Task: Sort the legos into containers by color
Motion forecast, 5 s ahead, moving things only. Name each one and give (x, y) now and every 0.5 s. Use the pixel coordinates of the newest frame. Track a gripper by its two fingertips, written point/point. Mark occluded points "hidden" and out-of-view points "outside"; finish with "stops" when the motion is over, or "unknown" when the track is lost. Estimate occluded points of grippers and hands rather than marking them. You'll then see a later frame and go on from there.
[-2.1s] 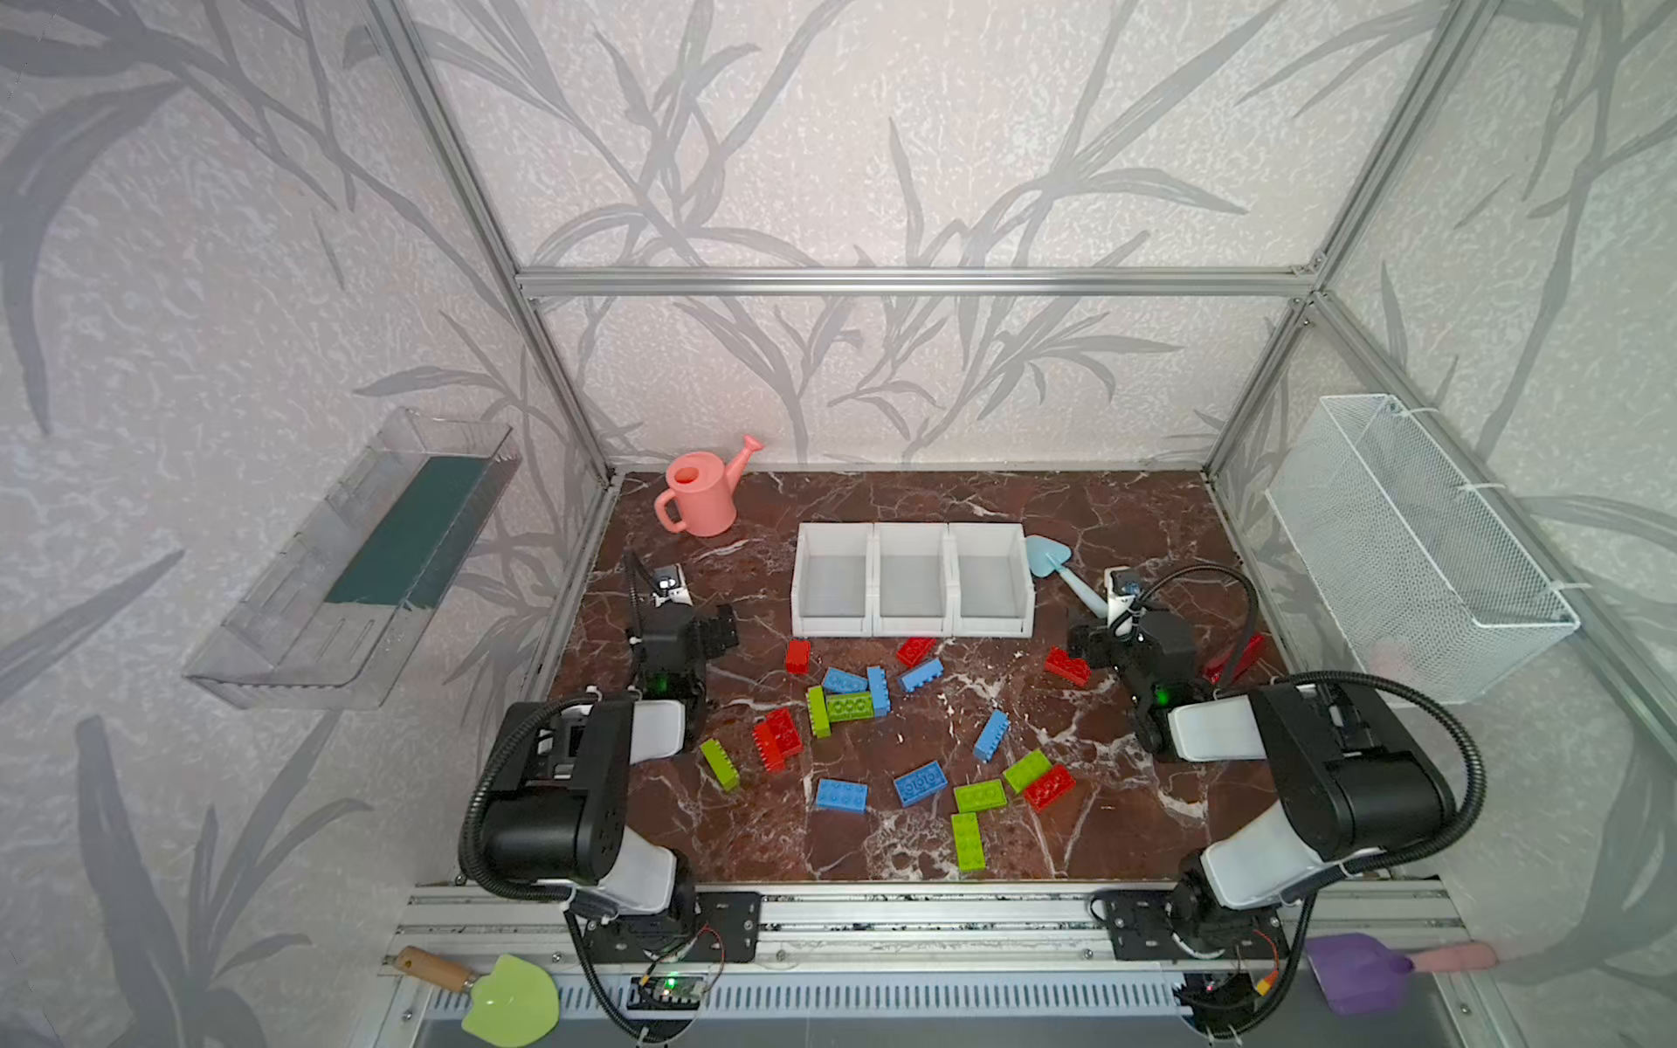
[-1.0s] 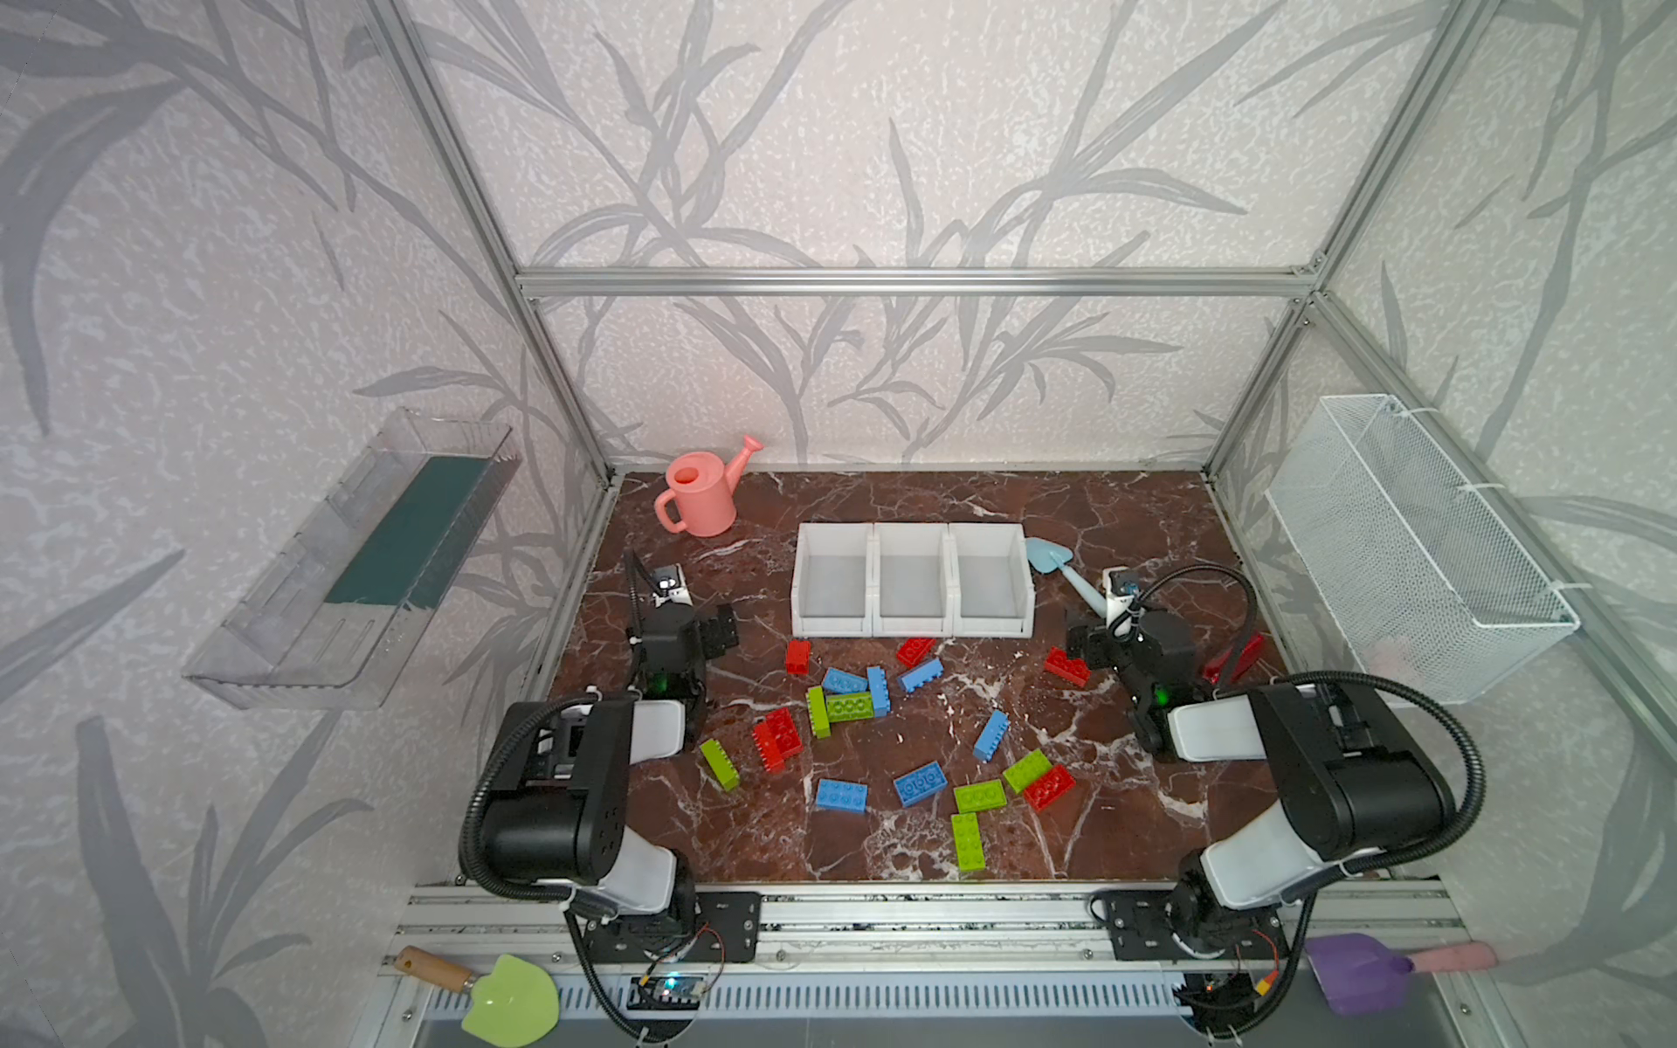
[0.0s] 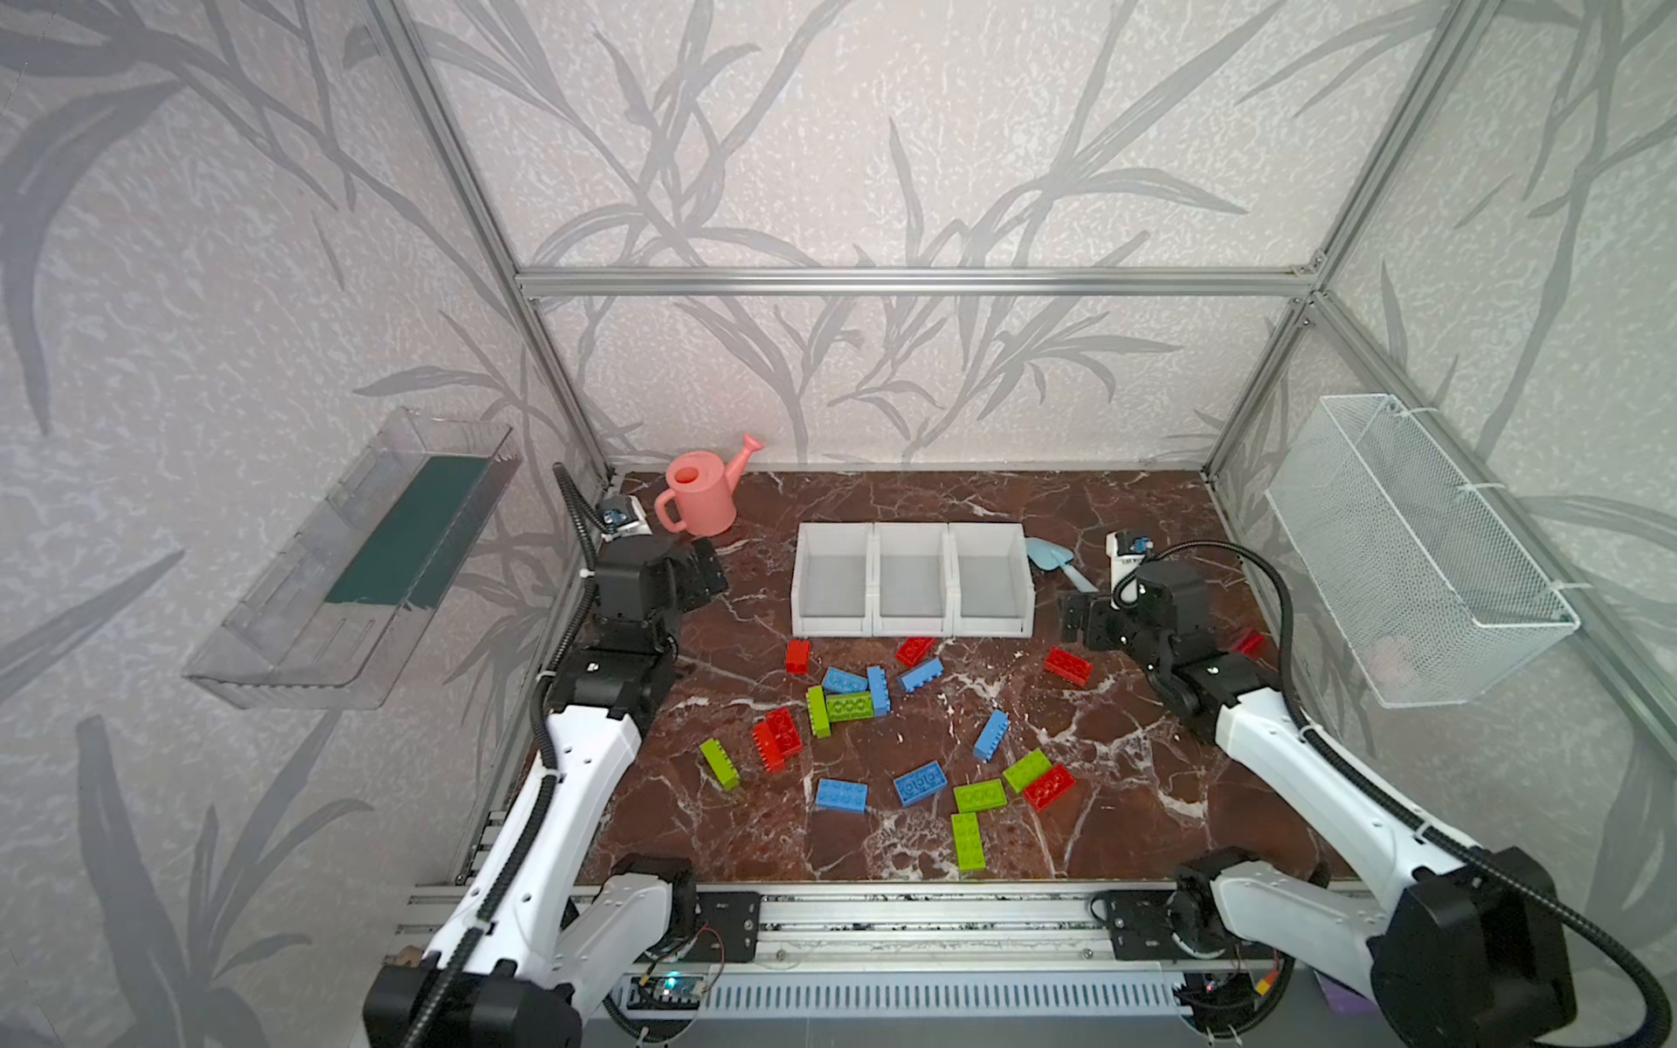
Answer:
red lego brick: (1066, 665) (1066, 665) hidden hidden hidden hidden hidden hidden (980, 576) stops
robot's left gripper: (629, 567)/(700, 542) (655, 645)/(723, 617) (676, 656)/(744, 635) (682, 660)/(750, 641) (682, 661)/(751, 642) (681, 660)/(750, 642) (681, 660)/(750, 642) (685, 663)/(754, 646) (686, 667)/(754, 650) (714, 715)/(761, 699) (737, 741)/(772, 726)
robot's right gripper: (1059, 593)/(1122, 590) (1054, 658)/(1112, 667) (1041, 643)/(1100, 671) (1048, 653)/(1102, 687) (1056, 662)/(1092, 682) (1054, 628)/(1094, 642) (990, 564)/(1029, 567) (958, 555)/(994, 557) (959, 546)/(1009, 550) (986, 598)/(1033, 600) (995, 646)/(1038, 647)

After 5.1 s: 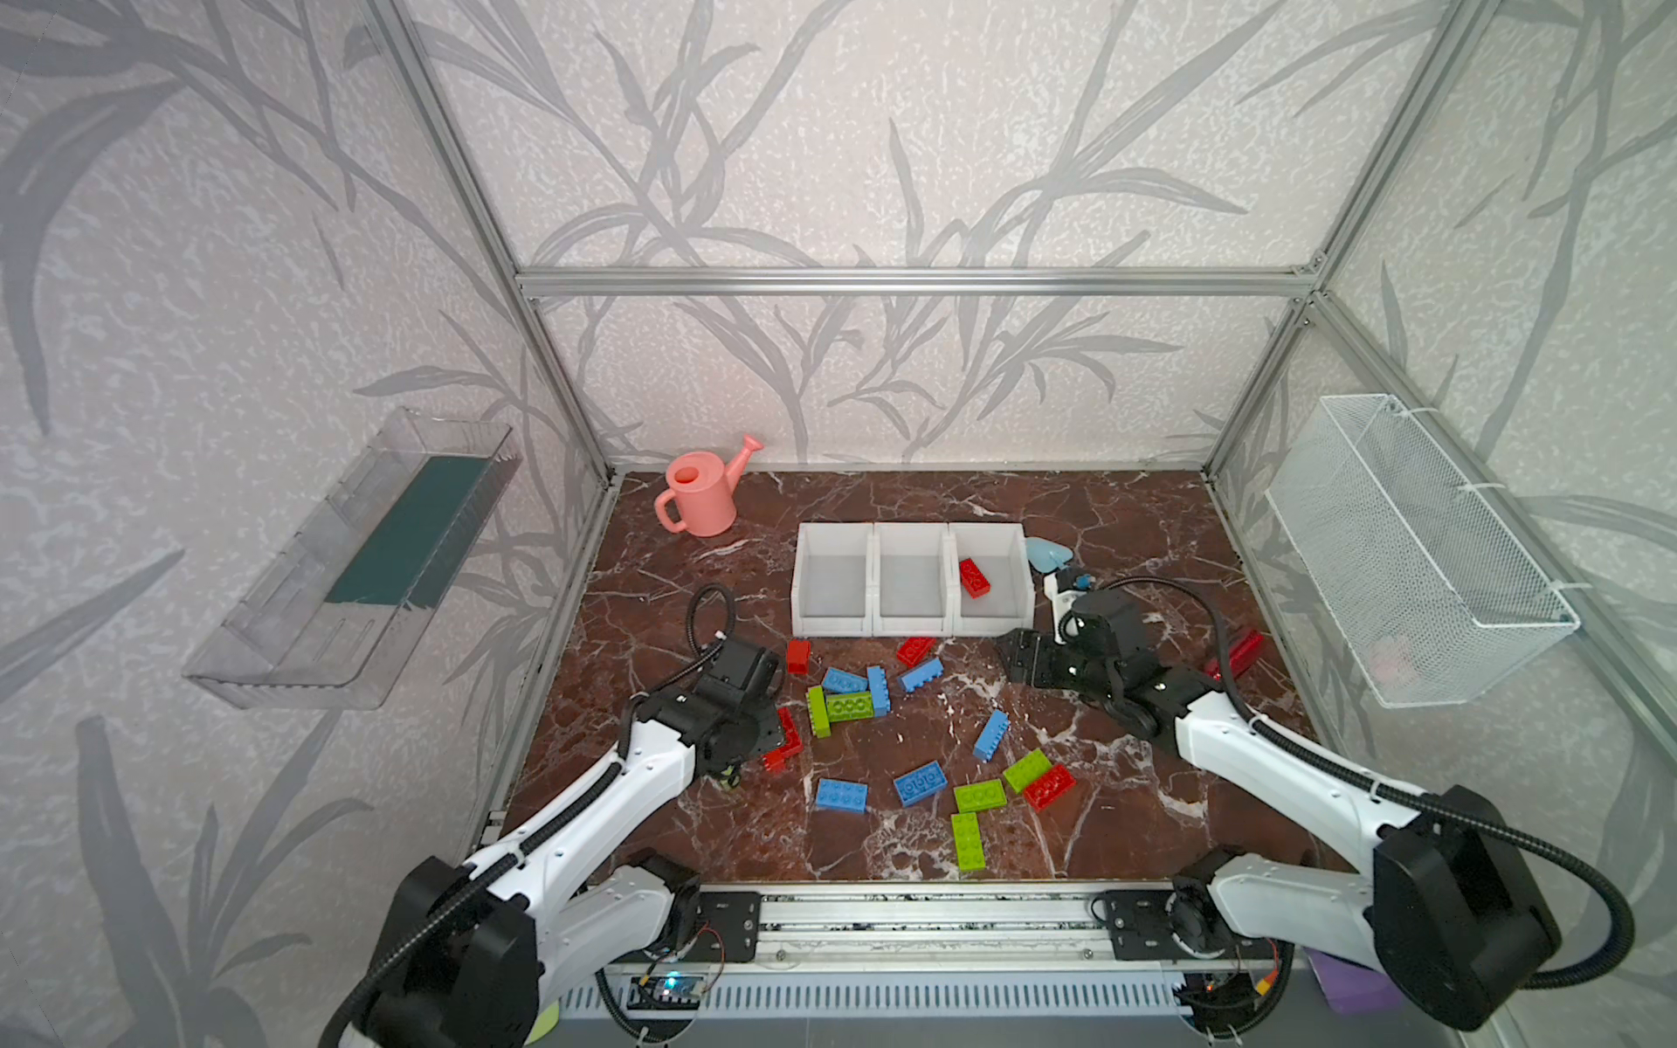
red lego brick: (768, 744) (768, 744) hidden hidden hidden (836, 613) hidden (988, 584) (996, 600) stops
robot's left gripper: (738, 744)/(774, 728) (745, 753)/(771, 741) (743, 762)/(771, 750) (759, 754)/(772, 749) (775, 668)/(789, 663) (880, 567)/(893, 566) (977, 542)/(989, 542) (970, 553)/(1001, 553) (966, 552)/(1012, 556) (904, 626)/(951, 630) (842, 660)/(889, 661)
robot's right gripper: (994, 645)/(1037, 646) (991, 642)/(1032, 643) (989, 643)/(1030, 645) (989, 644)/(1030, 646) (986, 654)/(1023, 656) (1001, 653)/(1039, 655) (1012, 648)/(1049, 651) (1019, 657)/(1061, 661) (1052, 720)/(1103, 722) (1038, 785)/(1094, 778) (1018, 801)/(1080, 784)

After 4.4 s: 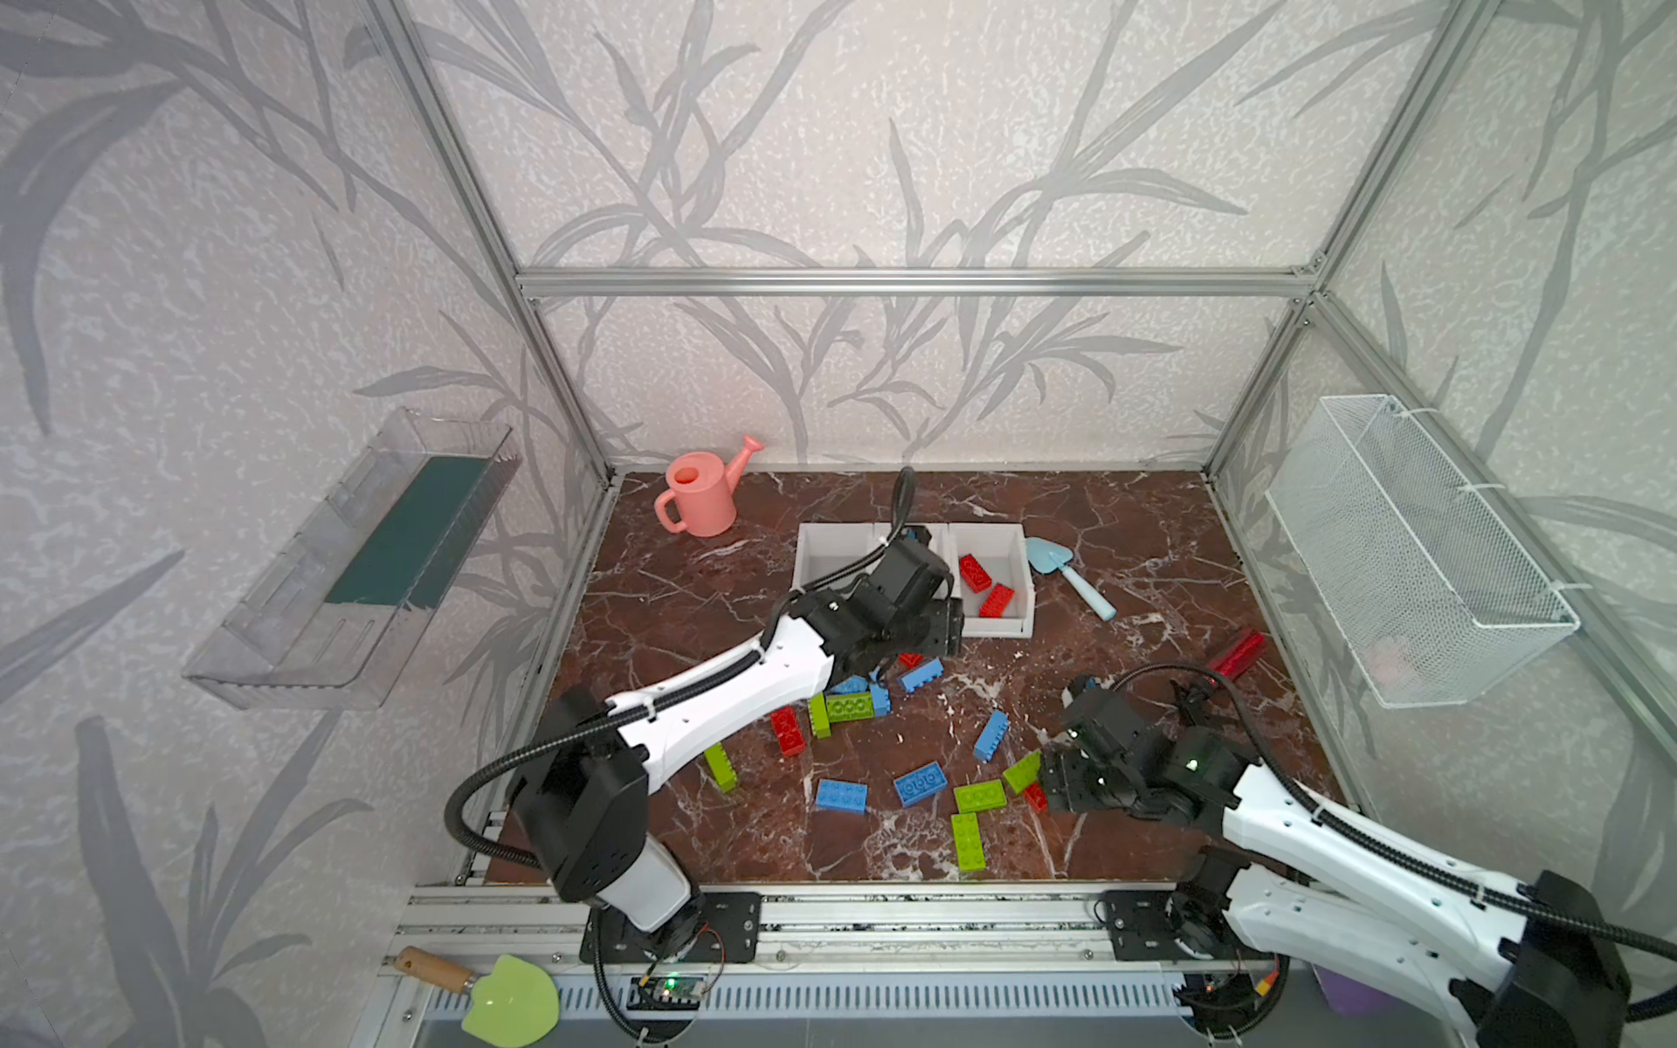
red lego brick: (1048, 786) hidden hidden hidden hidden hidden hidden (985, 582) stops
robot's left gripper: (916, 612)/(963, 617) (848, 657)/(895, 658) (822, 672)/(869, 672) (813, 676)/(861, 675) (785, 683)/(834, 679) (742, 715)/(804, 707) (729, 741)/(798, 732) (734, 743)/(801, 734) (747, 754)/(799, 743) (749, 745)/(799, 728) (772, 740)/(809, 727)
robot's right gripper: (1041, 779)/(1095, 773) (1019, 799)/(1081, 784) (1025, 797)/(1084, 781) (1025, 788)/(1067, 775) (1014, 760)/(1055, 747) (1002, 636)/(1043, 633) (977, 568)/(1014, 569) (964, 554)/(1011, 557) (977, 561)/(1026, 563) (983, 690)/(1030, 668) (992, 693)/(1038, 672)

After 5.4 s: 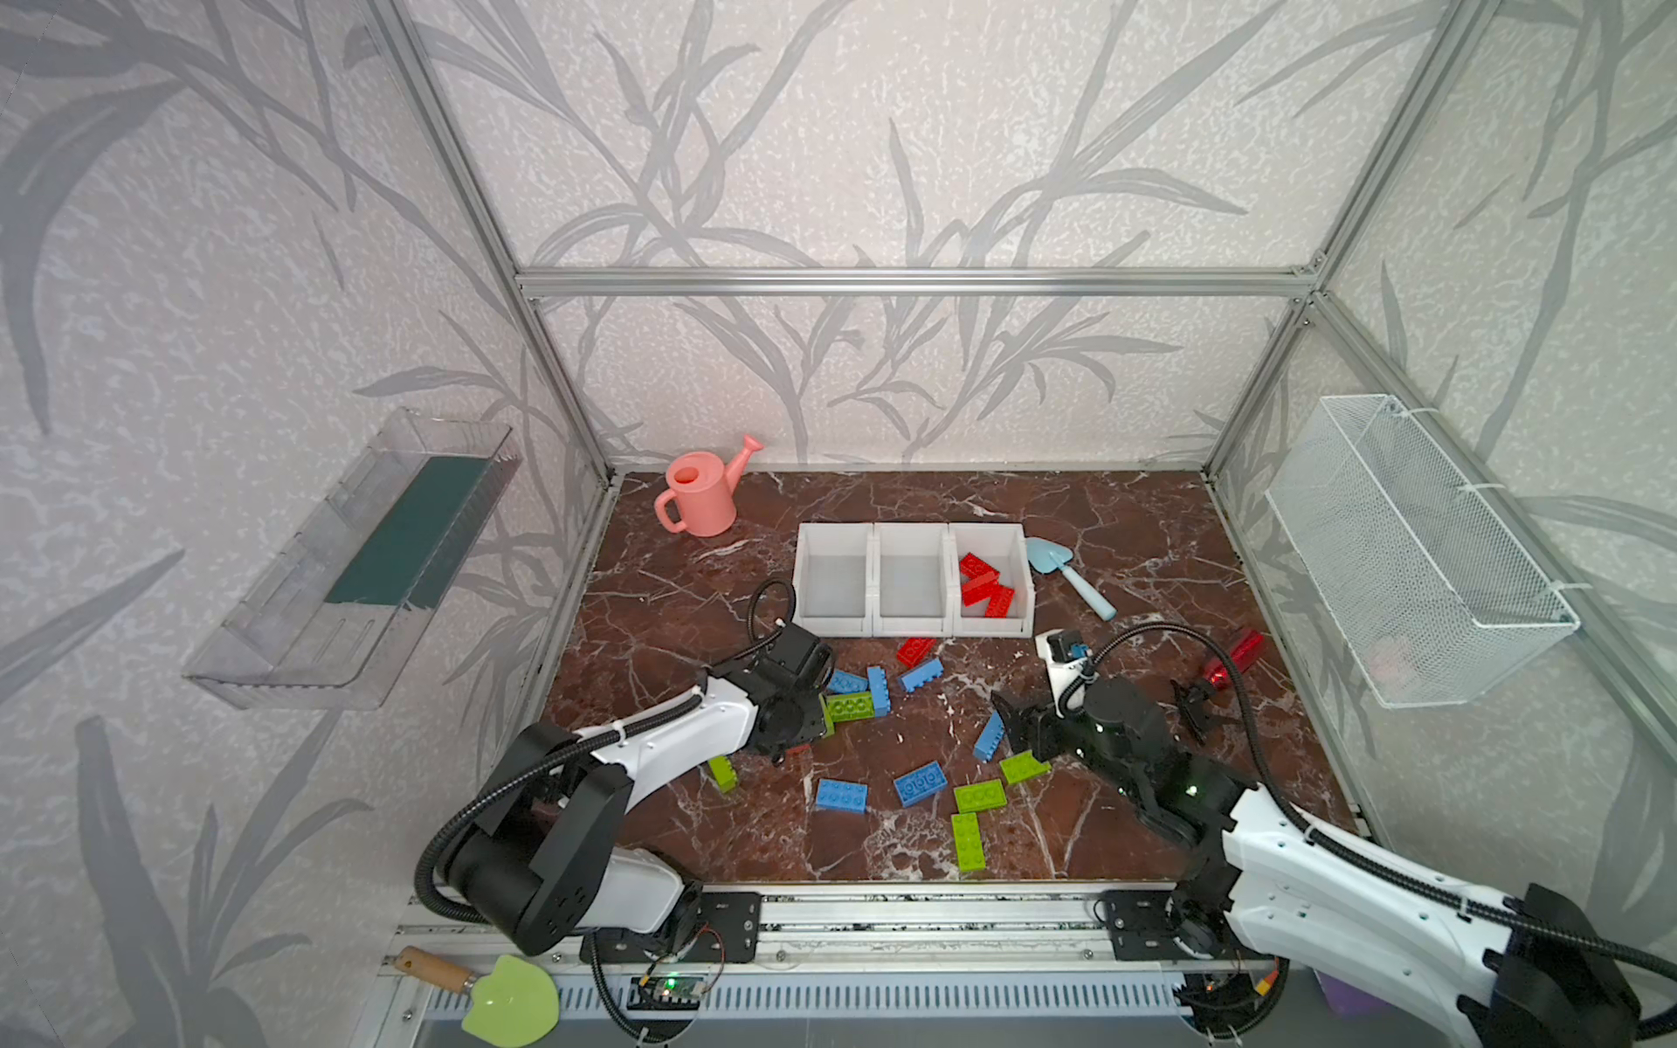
robot's left gripper: (793, 730)/(802, 727) (793, 702)/(809, 698) (854, 609)/(870, 607) (959, 565)/(975, 566) (995, 552)/(1009, 552) (976, 547)/(1025, 549) (935, 547)/(989, 549) (807, 594)/(861, 586) (764, 653)/(819, 647) (769, 659)/(813, 654) (784, 660)/(813, 657)
robot's right gripper: (993, 695)/(1040, 675) (991, 696)/(1037, 677) (989, 696)/(1035, 680) (999, 694)/(1045, 682) (998, 693)/(1045, 683) (999, 692)/(1045, 682) (994, 699)/(1040, 685) (941, 679)/(988, 661) (908, 682)/(951, 662) (905, 706)/(945, 684) (902, 711)/(942, 690)

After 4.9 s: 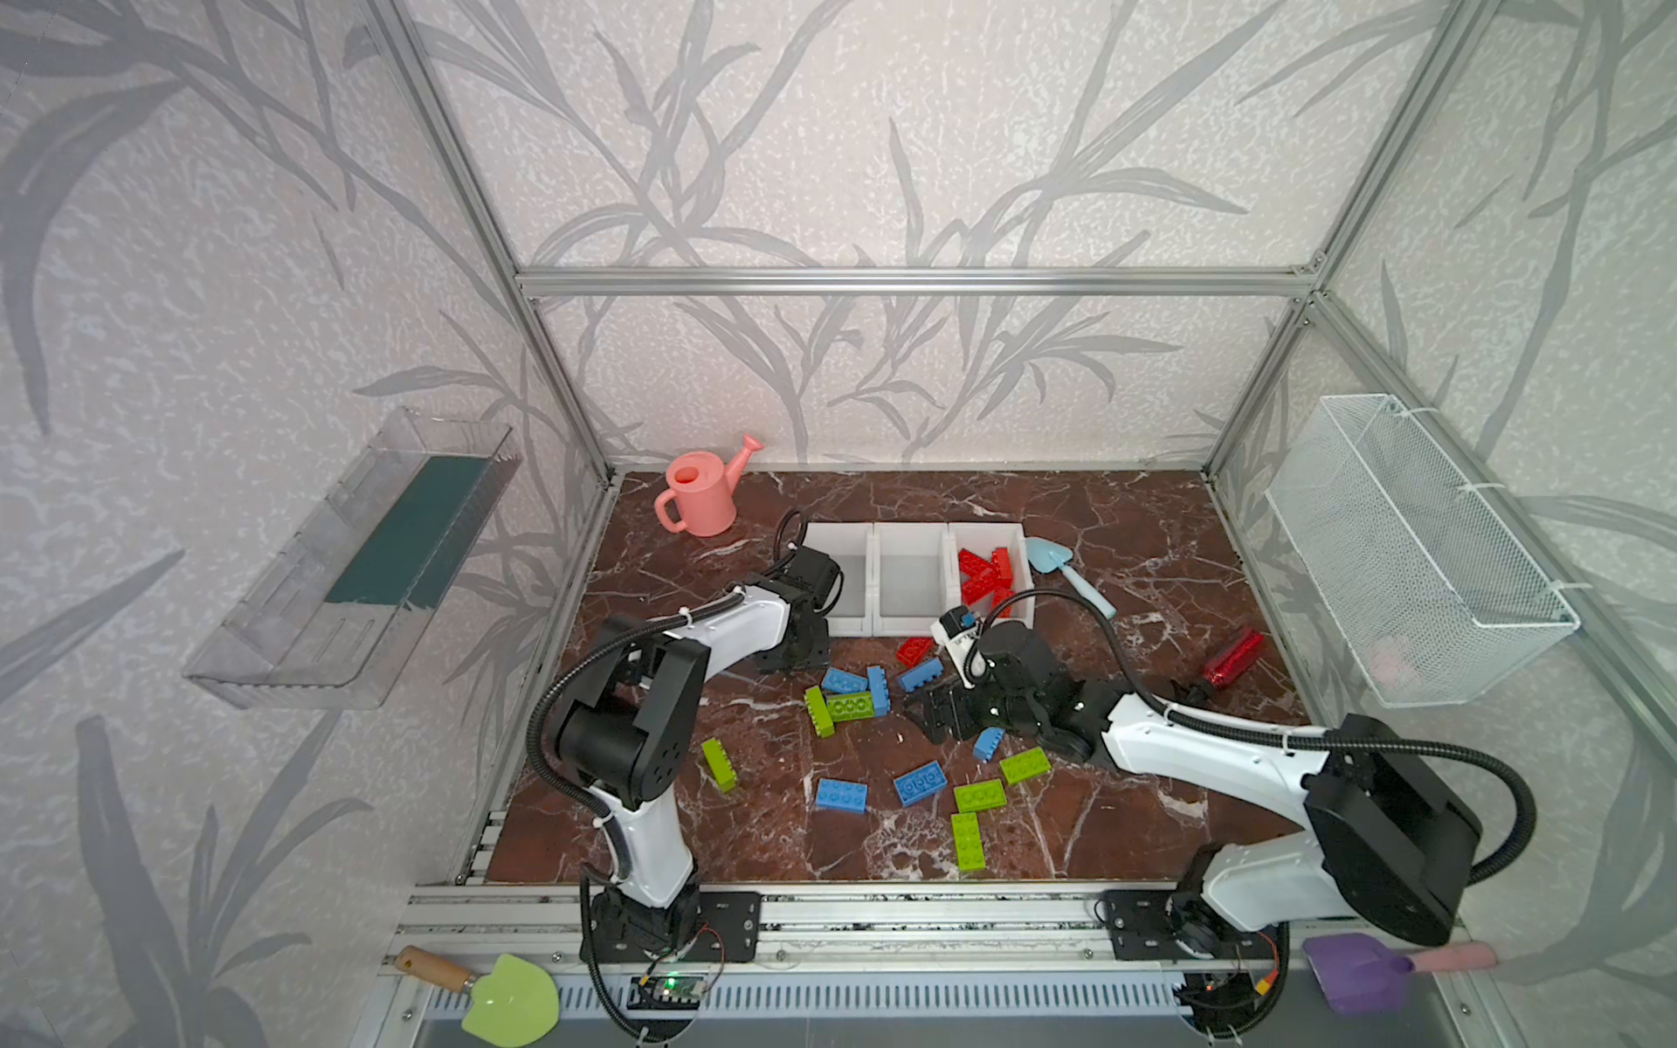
small red lego brick: hidden (799, 660) hidden hidden hidden (980, 595) stops
robot's left gripper: (781, 662)/(814, 659) (789, 659)/(808, 657) (824, 629)/(844, 629) (907, 567)/(926, 569) (967, 545)/(985, 548) (978, 553)/(1001, 556) (954, 550)/(1002, 557) (866, 569)/(922, 572) (764, 652)/(822, 653) (711, 684)/(772, 688) (715, 685)/(775, 692)
robot's right gripper: (902, 711)/(942, 689) (903, 713)/(942, 692) (927, 714)/(967, 695) (959, 691)/(1004, 675) (975, 683)/(1023, 671) (978, 682)/(1026, 671) (977, 682)/(1025, 670) (930, 666)/(981, 652) (913, 656)/(969, 657) (897, 645)/(953, 647) (892, 647)/(946, 649)

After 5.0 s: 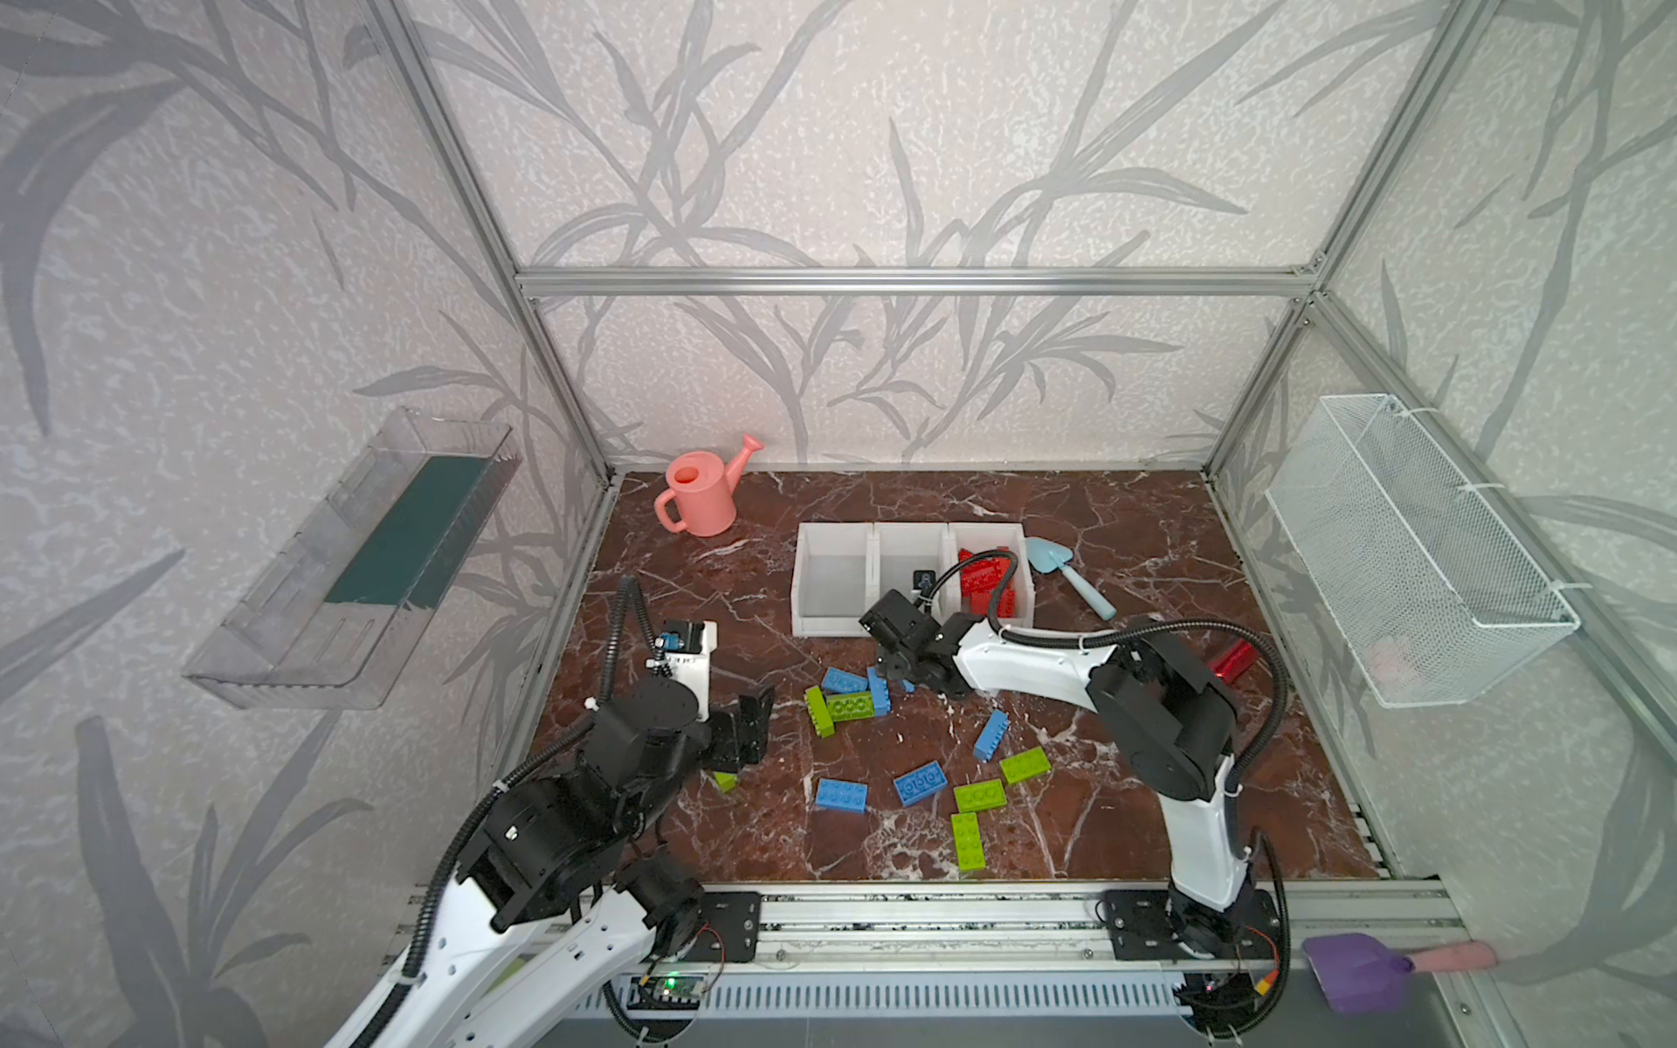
robot's left gripper: (715, 685)/(775, 692) (721, 686)/(781, 694) (720, 685)/(780, 693) (723, 686)/(782, 693) (724, 685)/(784, 692) (725, 686)/(785, 693) (718, 686)/(792, 693) (731, 692)/(803, 700) (761, 719)/(831, 724) (794, 754)/(862, 762) (814, 788)/(878, 801)
robot's right gripper: (892, 647)/(946, 649) (894, 643)/(941, 643) (906, 646)/(931, 646) (919, 660)/(937, 658) (920, 653)/(938, 648) (962, 569)/(979, 567) (960, 562)/(995, 565) (974, 572)/(1018, 574) (989, 652)/(1034, 650) (992, 674)/(1036, 672) (990, 673)/(1033, 672)

